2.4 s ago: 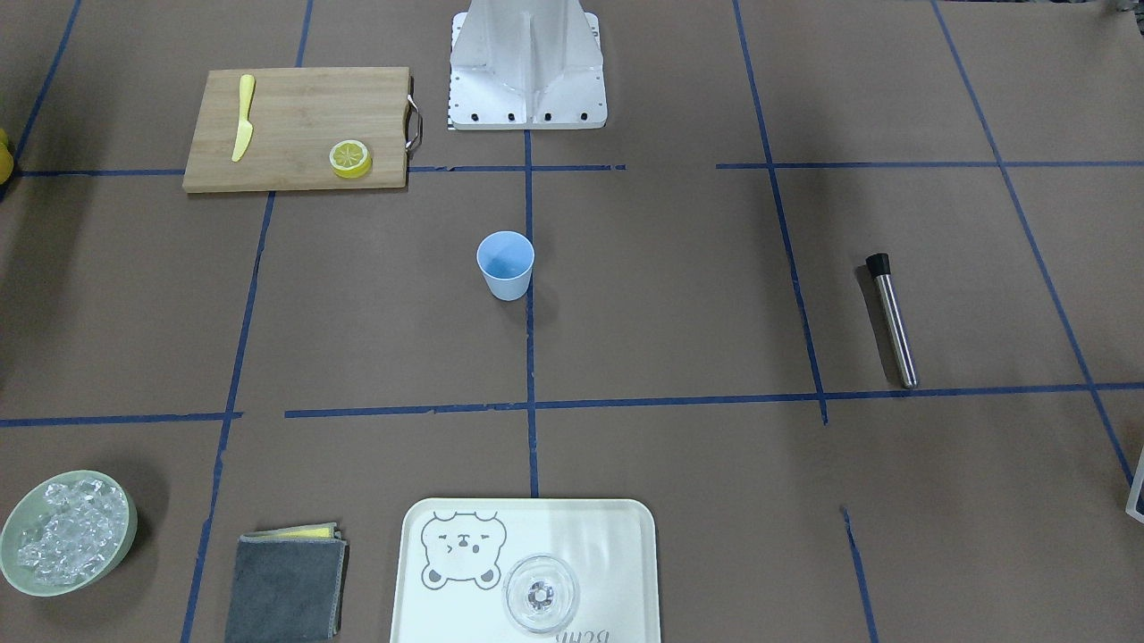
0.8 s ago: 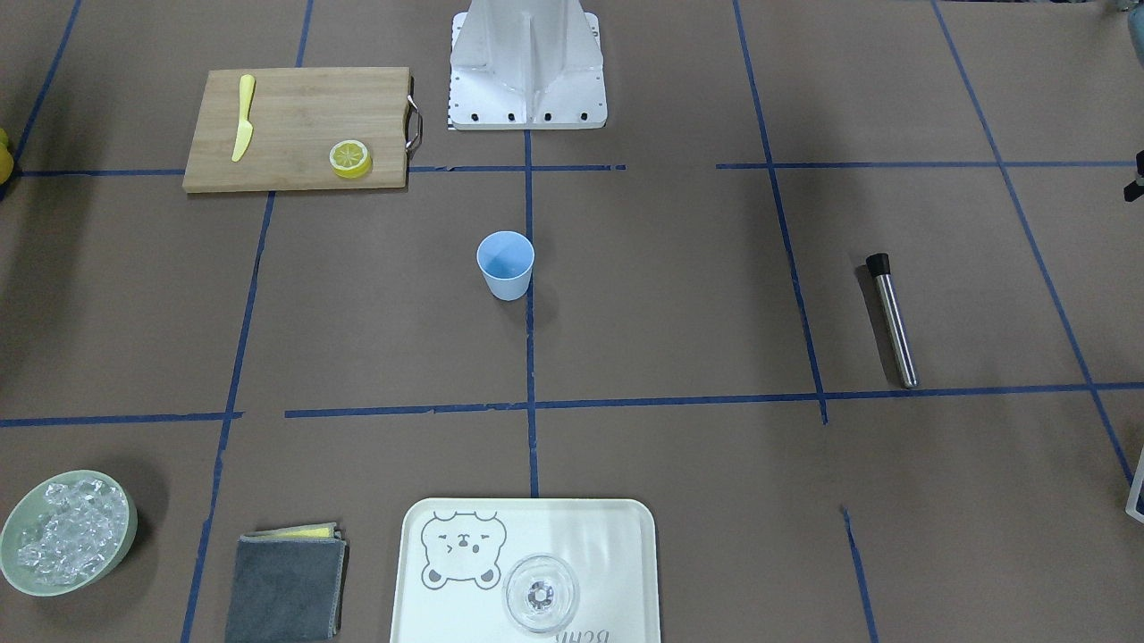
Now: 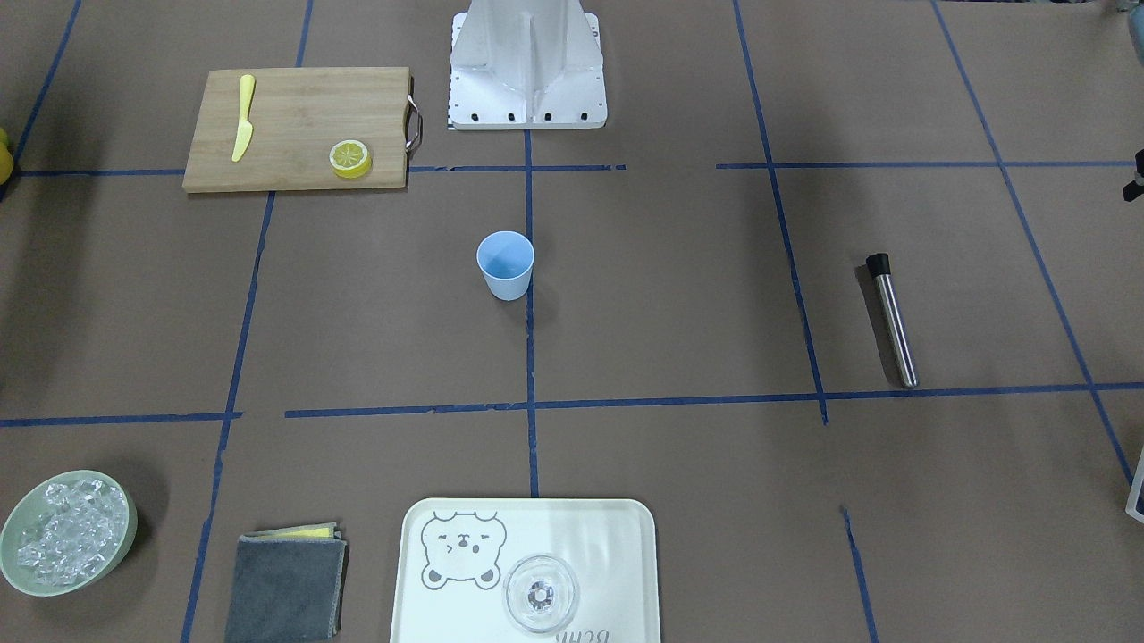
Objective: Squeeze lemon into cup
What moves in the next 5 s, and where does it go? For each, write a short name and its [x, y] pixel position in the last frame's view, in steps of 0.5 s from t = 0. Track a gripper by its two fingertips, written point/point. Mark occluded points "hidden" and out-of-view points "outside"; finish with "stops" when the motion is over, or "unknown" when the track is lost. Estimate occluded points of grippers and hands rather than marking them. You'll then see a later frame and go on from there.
robot's right gripper: outside [77, 220]/[18, 232] [256, 192]/[200, 202] [353, 174]/[296, 177] [371, 161]/[312, 159] [373, 159]/[315, 156] [370, 165]/[313, 161] [368, 164]/[315, 161] [362, 166]/[324, 163] [354, 159]/[330, 157] [349, 156]/[333, 155]

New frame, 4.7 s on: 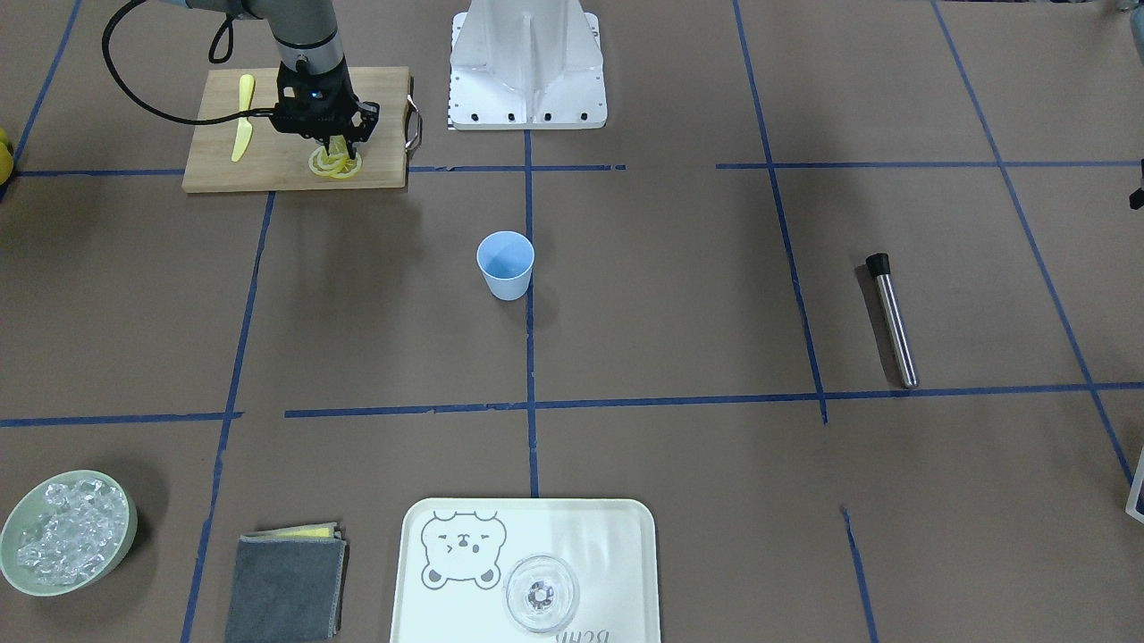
lemon slice: [336, 148] [351, 144] [366, 140] [412, 169] [459, 204] [485, 226] [502, 241] [502, 239] [502, 238] [504, 245] [505, 254]
robot's right gripper: [349, 157]/[333, 156] [350, 157]/[334, 156] [373, 155]/[356, 156] [429, 182]/[416, 183] [479, 227]/[465, 227] [505, 254]/[485, 253] [522, 253]/[491, 252] [522, 248]/[488, 247] [521, 251]/[487, 249] stops

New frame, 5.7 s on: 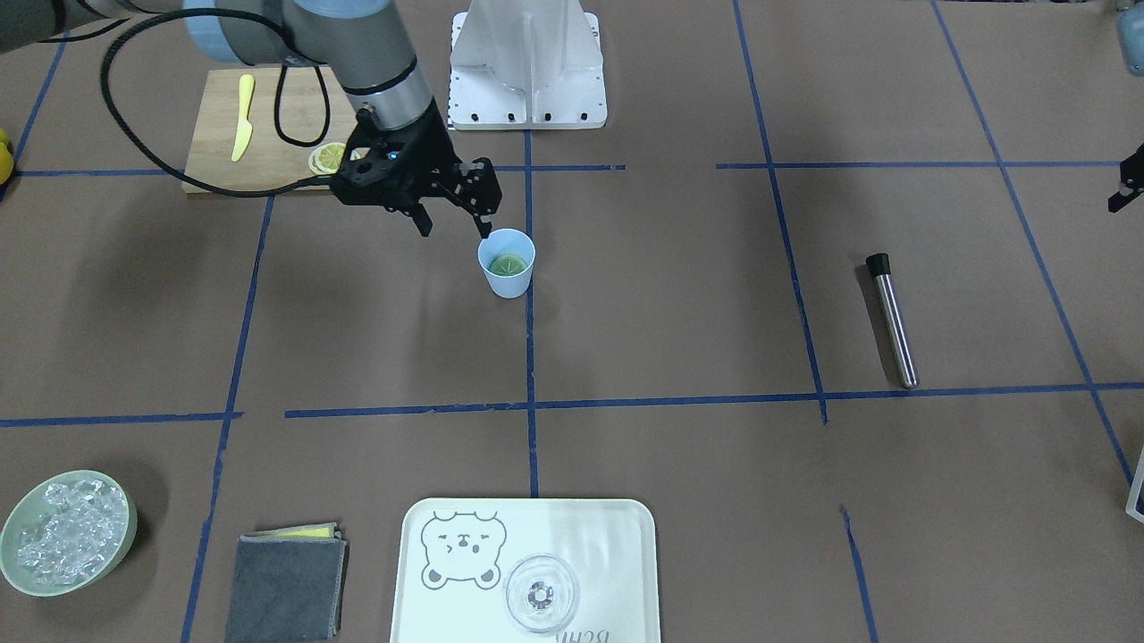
steel muddler with black tip: [892, 320] [892, 320] [892, 320] [892, 320] [891, 320] [890, 320] [880, 311] [844, 298] [717, 272] [590, 245] [510, 231]
robot's left gripper: outside/[1080, 220] [1025, 279]/[965, 265] [967, 321]/[910, 315] [937, 337]/[880, 333] [917, 344]/[868, 339] [900, 345]/[877, 342] [891, 341]/[872, 338] [856, 311]/[834, 308] [631, 260]/[607, 251] [523, 242]/[498, 232] [522, 250]/[498, 242]
robot's right gripper: [432, 229]/[376, 227] [276, 240]/[214, 234] [192, 244]/[125, 239] [183, 246]/[115, 241] [184, 246]/[115, 241] [186, 245]/[116, 241] [186, 245]/[116, 241] [185, 244]/[114, 241] [163, 243]/[92, 239] stops

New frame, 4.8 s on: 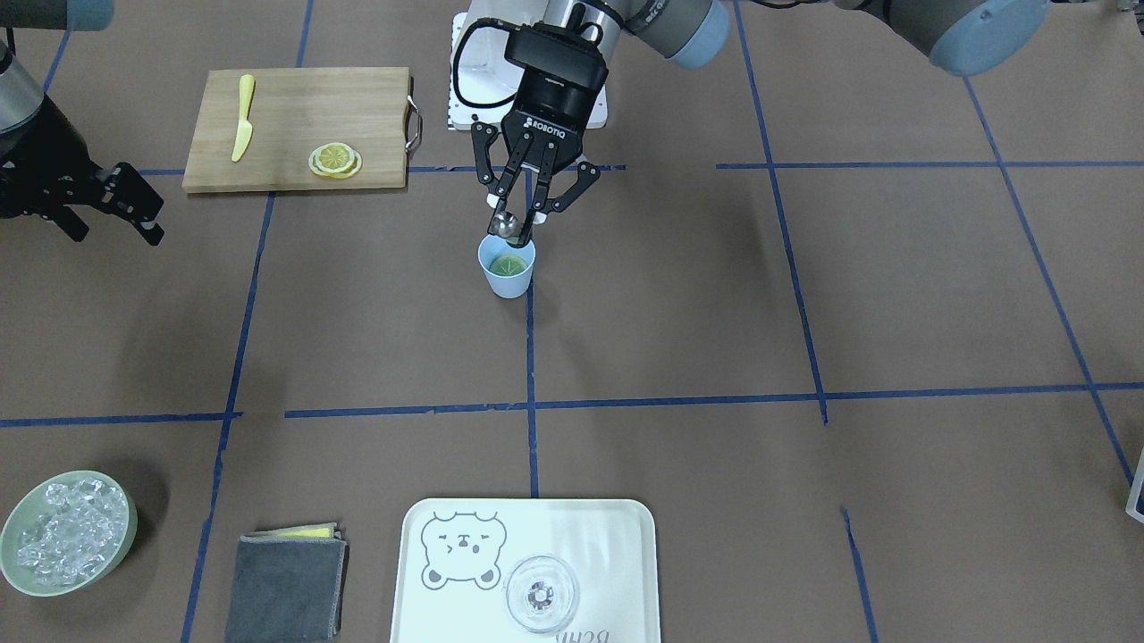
steel muddler with black tip: [511, 229] [508, 234] [504, 238] [502, 242] [501, 245] [501, 247] [498, 242] [512, 237] [593, 252] [675, 267] [799, 308]
robot's left gripper: [519, 250]/[495, 242] [516, 239]/[493, 231] [510, 243]/[487, 236] [507, 252]/[485, 245] [506, 257]/[485, 250] [506, 261]/[486, 254] [506, 260]/[485, 253] [490, 206]/[467, 197] [517, 165]/[491, 154] [669, 266]/[644, 258] [842, 344]/[818, 338]

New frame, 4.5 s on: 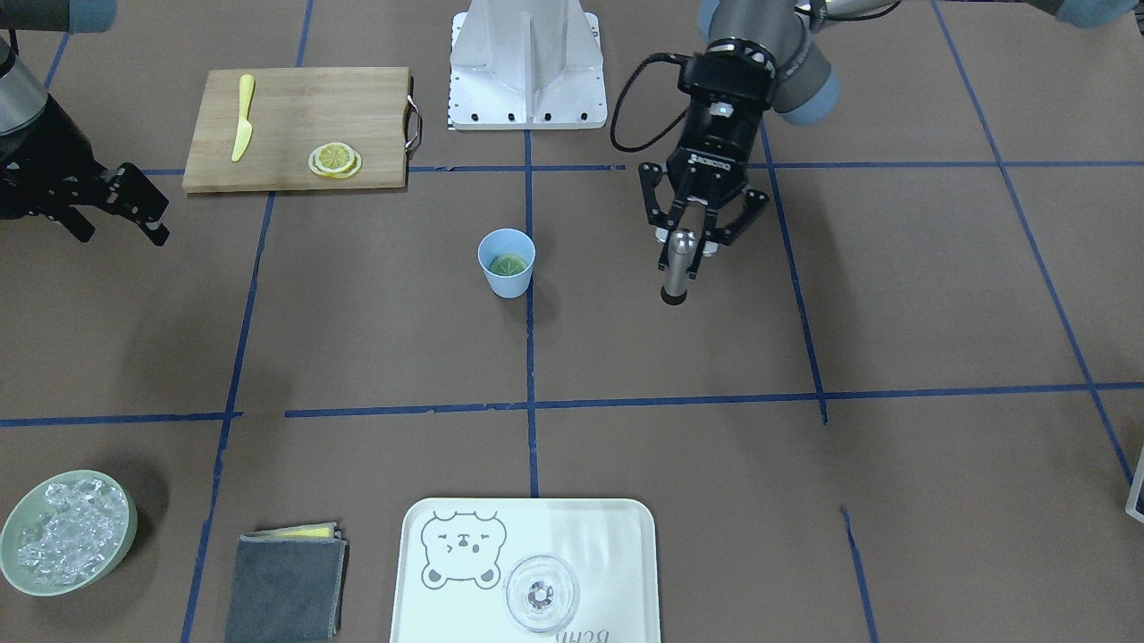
steel muddler with black tip: [679, 268] [806, 310] [896, 334] [897, 316] [896, 304] [894, 305] stops
robot's left gripper: [679, 272]/[654, 265] [849, 346]/[824, 340] [917, 345]/[894, 341] [915, 326]/[896, 327] [910, 327]/[891, 329] [903, 331]/[884, 332] [901, 330]/[883, 331] [901, 331]/[883, 331] [899, 332]/[879, 333] [919, 328]/[860, 329] [954, 319]/[886, 316]

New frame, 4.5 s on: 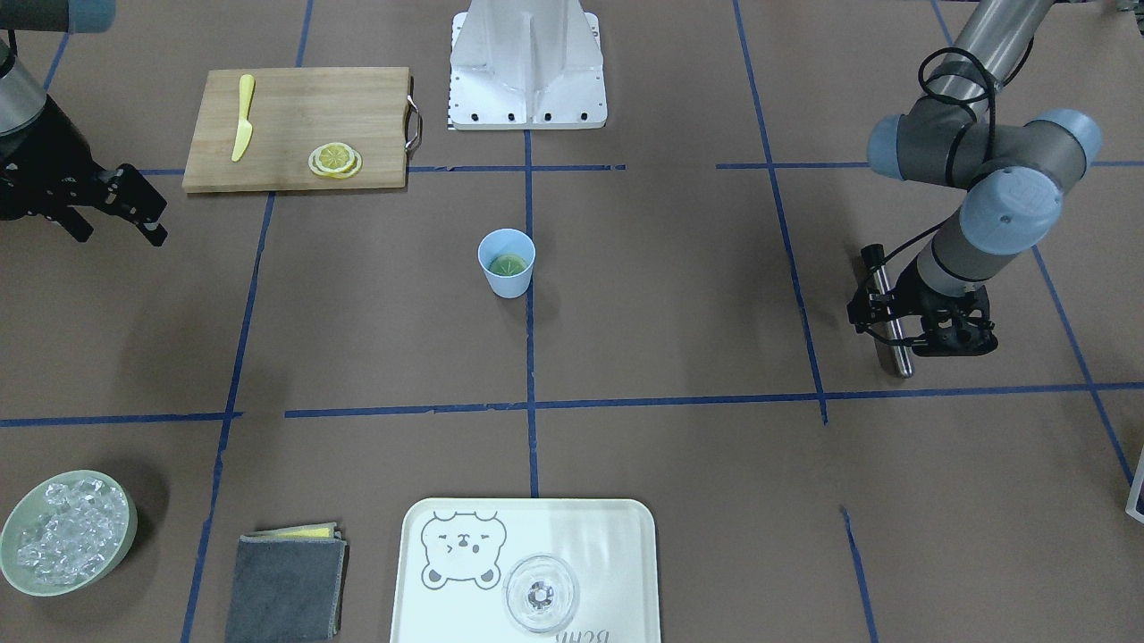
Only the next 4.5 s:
robot's left gripper: [920, 327]/[859, 328] [962, 318]/[893, 315] outside/[1108, 274] outside outside outside outside outside stops
robot's right gripper: [160, 241]/[90, 238] [151, 242]/[81, 239] [34, 263]/outside outside outside outside outside outside stops

